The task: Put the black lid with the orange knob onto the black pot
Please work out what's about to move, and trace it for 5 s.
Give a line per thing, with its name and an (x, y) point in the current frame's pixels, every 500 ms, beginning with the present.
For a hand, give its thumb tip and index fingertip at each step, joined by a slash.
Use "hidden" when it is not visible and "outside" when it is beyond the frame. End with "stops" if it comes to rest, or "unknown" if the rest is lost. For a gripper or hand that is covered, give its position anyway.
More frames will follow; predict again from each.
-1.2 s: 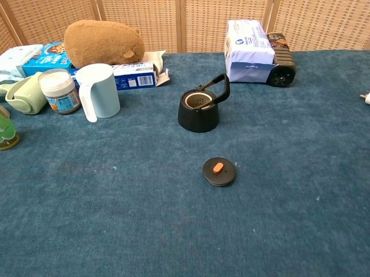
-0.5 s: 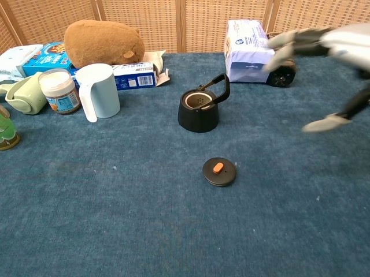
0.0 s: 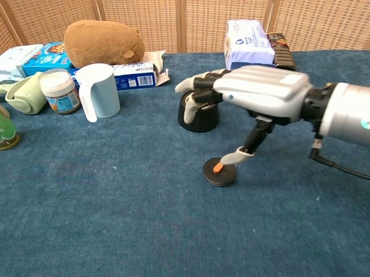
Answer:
black lid with orange knob: (219, 171) (219, 171) (219, 171) (219, 171) (219, 171) (220, 173) (218, 171) (217, 141) (216, 97) (205, 80) (196, 80)
five-fingered robot hand: (222, 162)/(188, 121) (222, 171)/(192, 139) (229, 177)/(199, 149) (233, 180)/(202, 153) (235, 182)/(205, 155) (235, 183)/(209, 159) (234, 182)/(208, 157) (231, 153)/(209, 127) (228, 110)/(210, 83) (214, 90)/(203, 67) (202, 89)/(195, 69)

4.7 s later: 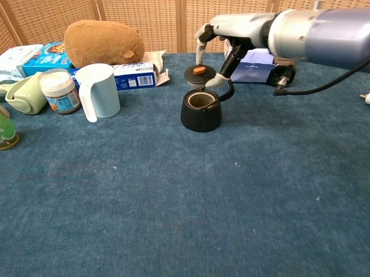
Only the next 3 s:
black lid with orange knob: (200, 76) (193, 83) (198, 91) (199, 95) (201, 99) stops
five-fingered robot hand: (207, 85)/(199, 63) (198, 92)/(193, 72) (203, 99)/(198, 80) (205, 103)/(199, 84) (205, 99)/(196, 76) (213, 85)/(200, 54) (254, 58)/(232, 1)

